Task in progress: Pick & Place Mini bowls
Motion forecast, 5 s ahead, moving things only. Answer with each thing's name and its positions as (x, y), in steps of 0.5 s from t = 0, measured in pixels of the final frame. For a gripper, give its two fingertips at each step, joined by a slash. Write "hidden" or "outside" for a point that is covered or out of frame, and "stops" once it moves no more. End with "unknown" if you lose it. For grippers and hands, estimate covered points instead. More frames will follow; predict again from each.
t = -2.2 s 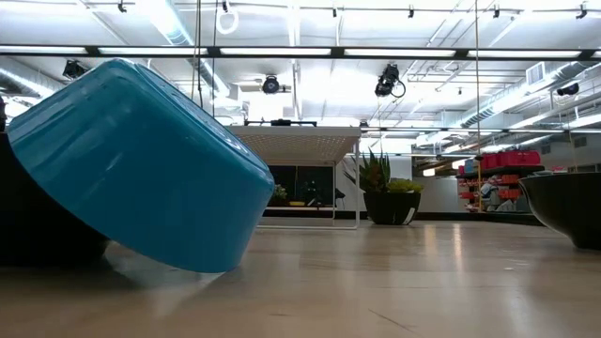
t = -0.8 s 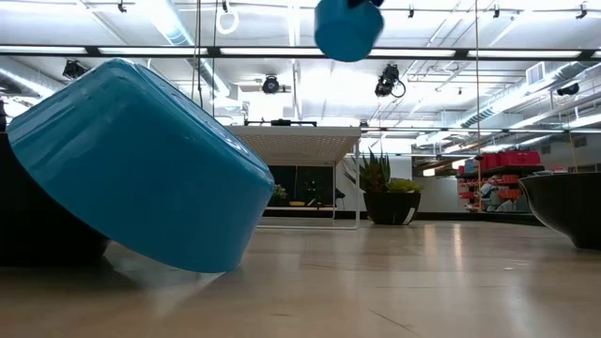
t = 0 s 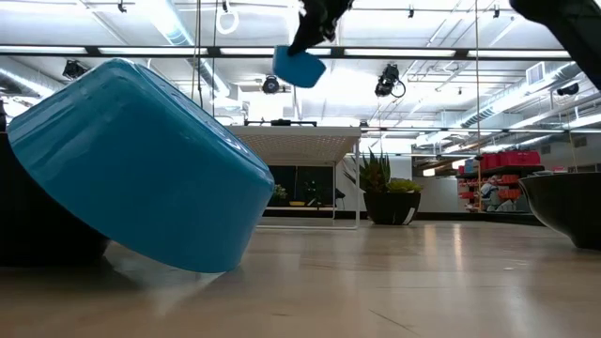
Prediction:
blue mini bowl: (299, 67) (297, 111) (292, 128) (293, 133) stops
robot's right gripper: (291, 56)/(291, 56) (288, 100)/(288, 100) (283, 119)/(283, 119) (281, 120)/(283, 120) (287, 91)/(291, 94) (313, 50)/(317, 61) outside/(322, 9) outside outside outside outside

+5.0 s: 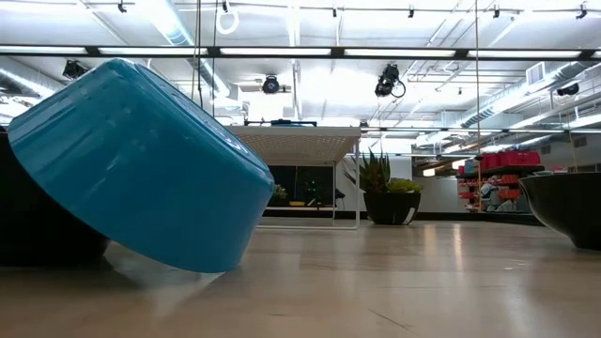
robot's left gripper: outside (37, 63)/(146, 11) (73, 140)/(184, 67) (72, 141)/(164, 83) (105, 117)/(185, 57) (164, 31)/outside outside outside outside outside outside

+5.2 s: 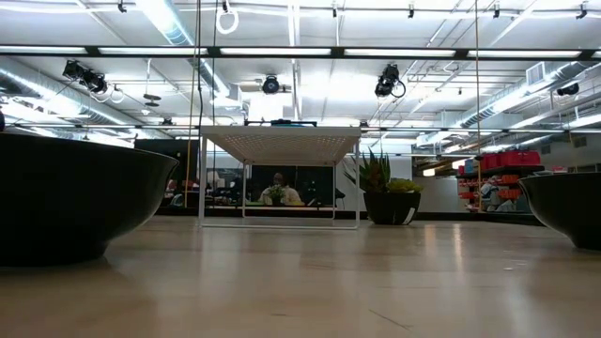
blue mini bowl: hidden hidden (315, 9) (321, 49) (309, 74) (288, 88) (291, 106) (286, 117) (289, 124) (291, 126) (293, 128)
robot's right gripper: outside outside outside (325, 46)/(325, 46) (313, 71)/(313, 71) (302, 93)/(302, 93) (307, 112)/(307, 112) (303, 125)/(302, 125) (309, 127)/(305, 125) (309, 114)/(302, 111) (296, 102)/(298, 100)

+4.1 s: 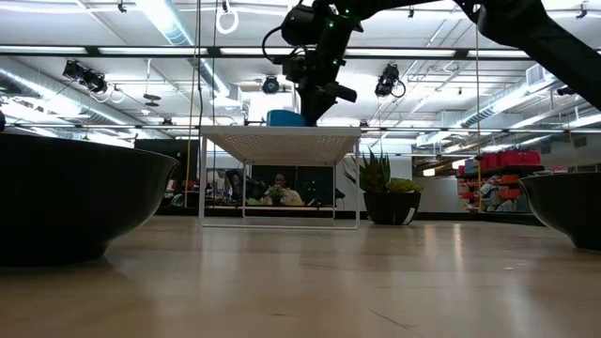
robot's left gripper: outside outside outside outside outside outside outside (116, 61)/(136, 27) (125, 89)/(123, 76) (111, 150)/(114, 146) (109, 187)/(105, 192)
robot's right gripper: (308, 126)/(304, 124) (309, 111)/(302, 107) (299, 108)/(301, 106) (301, 130)/(303, 129) (298, 106)/(299, 104) (324, 16)/(327, 22) outside/(382, 4) outside outside stops

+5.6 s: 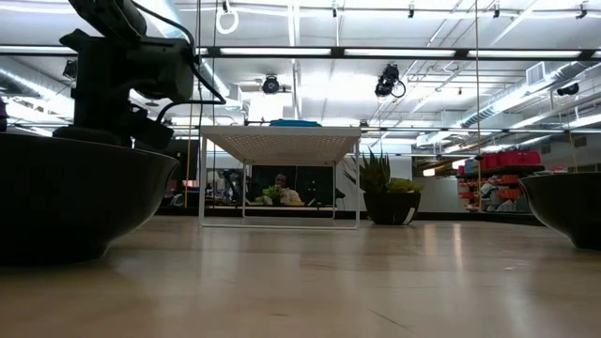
black mini bowl: hidden hidden (111, 153) (102, 101) (99, 61) (123, 68) (167, 77) (204, 75) (234, 81) (263, 88) (281, 91)
robot's left gripper: (101, 205)/(93, 211) (87, 202)/(86, 203) (108, 152)/(108, 152) (121, 69)/(120, 68) (97, 53)/(97, 52) (103, 62)/(102, 61) (134, 78)/(133, 78) (182, 79)/(180, 80) (214, 98)/(213, 98) (250, 97)/(249, 98) (255, 100)/(253, 100)
robot's right gripper: outside outside outside outside outside outside outside/(396, 5) stops

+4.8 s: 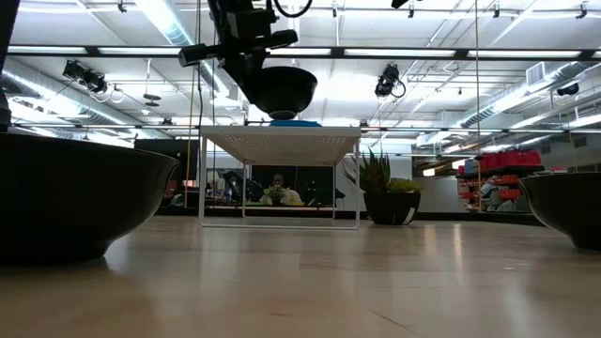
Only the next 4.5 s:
black mini bowl: (281, 92) (285, 97) (286, 103) (284, 108) (282, 113) stops
robot's left gripper: (255, 100)/(254, 100) (257, 104)/(255, 105) (259, 112)/(257, 113) (256, 113)/(254, 114) (258, 113)/(249, 115) (261, 112)/(243, 116) (250, 86)/(230, 89) (209, 74)/(202, 60) (145, 48)/(152, 16) (122, 39)/(144, 18)

